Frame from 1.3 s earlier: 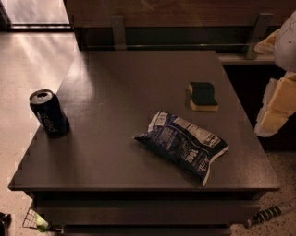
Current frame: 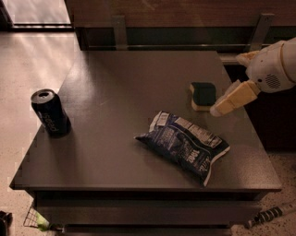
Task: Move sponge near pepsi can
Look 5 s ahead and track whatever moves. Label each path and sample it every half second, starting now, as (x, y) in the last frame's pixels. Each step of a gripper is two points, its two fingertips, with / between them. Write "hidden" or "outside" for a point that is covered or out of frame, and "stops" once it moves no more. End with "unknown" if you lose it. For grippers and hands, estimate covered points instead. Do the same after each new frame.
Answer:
green and yellow sponge: (203, 96) (203, 96) (203, 96) (203, 96) (202, 96) (199, 97) (196, 97) stops
robot gripper: (213, 112)/(237, 58) (203, 113)/(232, 67) (192, 114)/(226, 75) (189, 114)/(217, 79) (185, 114)/(208, 84) (183, 112)/(196, 88) (184, 108)/(189, 90) stops

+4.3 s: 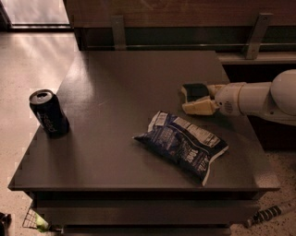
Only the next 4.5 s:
green and yellow sponge: (196, 97) (196, 97) (190, 82) (182, 59) (164, 58) (135, 87) (118, 102) (108, 109) (97, 116) (96, 117)
robot gripper: (184, 108)/(189, 90) (184, 108)/(189, 90) (178, 95)/(183, 76) (170, 76)/(174, 55) (152, 76)/(156, 53) (124, 104)/(128, 82) (107, 119)/(111, 96) (97, 126)/(101, 103) (87, 133)/(91, 110) (86, 134)/(90, 111)

